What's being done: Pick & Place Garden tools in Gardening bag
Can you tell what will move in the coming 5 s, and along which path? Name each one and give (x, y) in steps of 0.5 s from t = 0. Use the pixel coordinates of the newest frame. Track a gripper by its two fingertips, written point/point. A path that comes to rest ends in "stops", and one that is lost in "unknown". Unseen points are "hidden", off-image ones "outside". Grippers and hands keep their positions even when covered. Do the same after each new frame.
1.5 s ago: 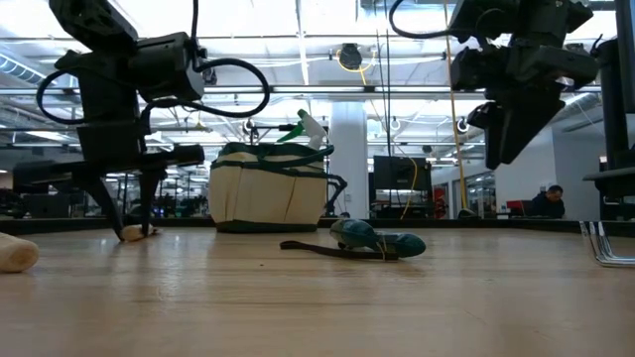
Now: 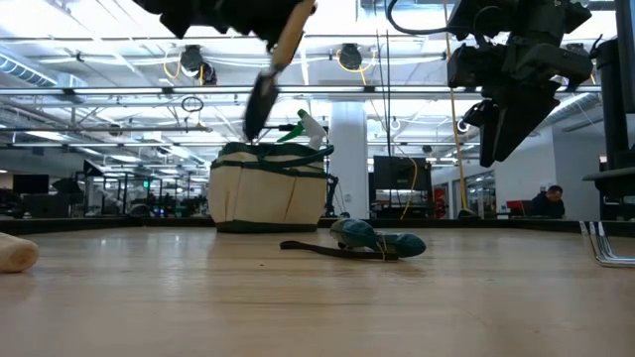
wooden-handled trowel: (277, 65) (277, 52) (278, 39) (243, 62) (253, 92) (260, 128) (259, 142) (258, 153) hidden hidden hidden
robot's left gripper: (308, 7)/outside outside outside (246, 18)/(252, 18) (254, 56)/(260, 56) (269, 100)/(274, 100) (269, 118)/(274, 119) (269, 119)/(281, 119) (267, 119)/(284, 119) (276, 72)/(292, 67) (310, 89)/(317, 88)

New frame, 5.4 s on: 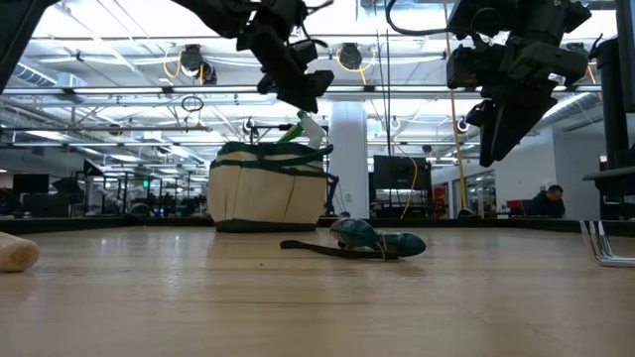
beige and green gardening bag: (269, 187) (269, 187) (269, 187) (269, 187) (269, 187) (269, 187) (269, 187) (269, 187) (268, 187) (262, 187) (254, 186)
robot's left gripper: (311, 109)/(318, 110) (305, 127)/(311, 127) (308, 118)/(315, 117) (307, 120)/(310, 120) (312, 121)/(312, 121) (297, 133)/(297, 133) (309, 104)/(309, 104) (299, 122)/(299, 122) (307, 117)/(307, 117) (296, 130)/(296, 130) (299, 134)/(299, 134)
robot's right gripper: (496, 159)/(486, 165) (496, 159)/(486, 165) (496, 159)/(486, 165) (496, 159)/(487, 165) (496, 159)/(487, 166) (496, 159)/(487, 165) (496, 159)/(487, 166) (497, 159)/(488, 166) (507, 163)/(499, 169) stops

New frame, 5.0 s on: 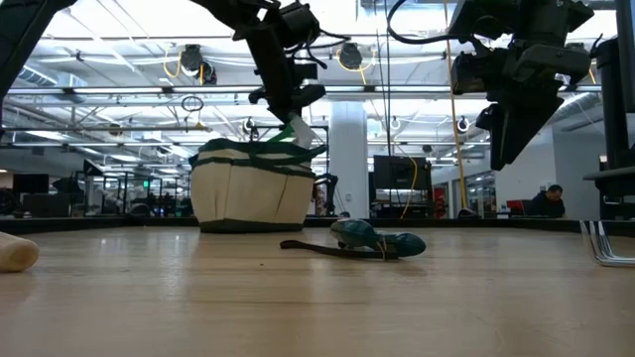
robot's left gripper: (300, 132)/(300, 132) (293, 59)/(293, 59) (263, 1)/(263, 1) (189, 5)/(190, 4) (128, 23)/(128, 21) (119, 44)/(116, 42) (90, 109)/(65, 109) (46, 179)/outside (52, 226)/outside (49, 260)/outside (24, 277)/outside

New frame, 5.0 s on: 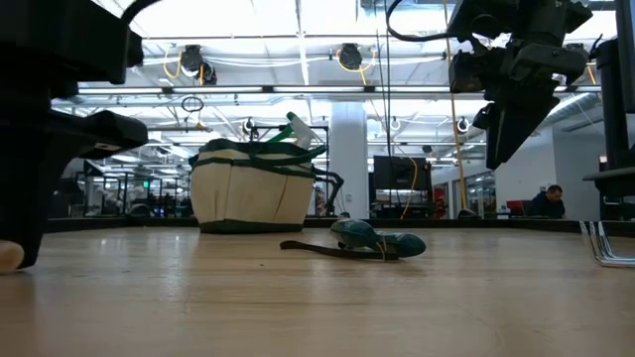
wooden-handled hand rake: (5, 256) (96, 138) (206, 30) (249, 39) (253, 93) (250, 123) (251, 146) hidden hidden hidden hidden
robot's left gripper: (21, 278)/outside (173, 141)/(167, 138) outside outside (273, 72)/(277, 71) (266, 99)/(271, 99) (272, 127)/(277, 127) (273, 137)/(280, 137) (261, 106)/(279, 106) (244, 65)/(257, 46) (223, 42)/(233, 12)
robot's right gripper: (501, 161)/(493, 168) (500, 160)/(492, 167) (499, 160)/(492, 167) (498, 160)/(491, 167) (498, 160)/(490, 167) (498, 160)/(490, 167) (497, 159)/(491, 167) (498, 159)/(491, 167) (498, 160)/(491, 167) (498, 159)/(491, 167) (556, 137)/(536, 154)

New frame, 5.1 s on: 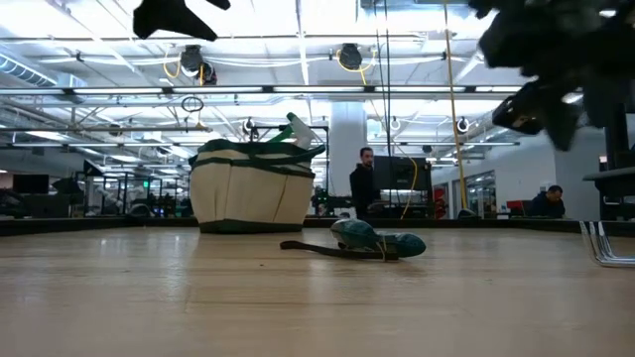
wooden-handled hand rake: (615, 250) (615, 250) (615, 250) (615, 250) (612, 250) (609, 250) (613, 249) (591, 224) (432, 125) (375, 56) (340, 13)
robot's left gripper: (218, 39)/(228, 9) (198, 65)/(210, 35) (188, 82)/(199, 48) (183, 78)/(192, 41) (184, 73)/(193, 36) (188, 69)/(198, 32) (193, 60)/(203, 19) (194, 60)/(202, 19) (197, 55)/(202, 17) (232, 10)/outside outside
robot's right gripper: (595, 126)/(566, 147) outside outside outside outside outside outside outside (409, 100)/(405, 106) (321, 3)/(322, 13) outside/(318, 6)

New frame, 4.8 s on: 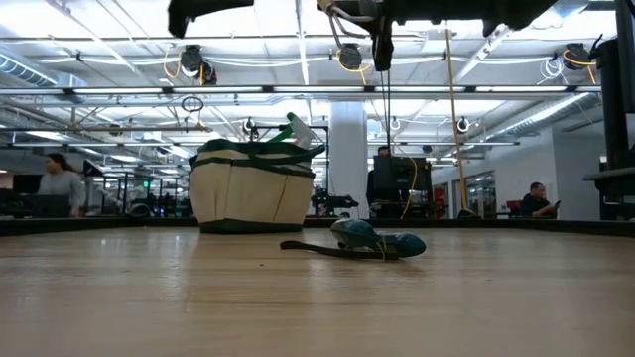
wooden-handled hand rake: (340, 14) (340, 12) (340, 9) (341, 8) (341, 8) (332, 10) (290, 16) (254, 38) (238, 79) (243, 100) (240, 119)
robot's left gripper: (252, 1)/outside (297, 8)/outside outside outside outside outside outside (271, 21)/(273, 16) (264, 65)/(267, 62) (273, 94)/(275, 93) (273, 122)/(275, 122)
robot's right gripper: outside/(318, 5) outside outside outside outside outside outside/(318, 6) (321, 28)/(324, 55) (331, 73)/(333, 85) (335, 85)/(335, 86) (340, 95)/(340, 95)

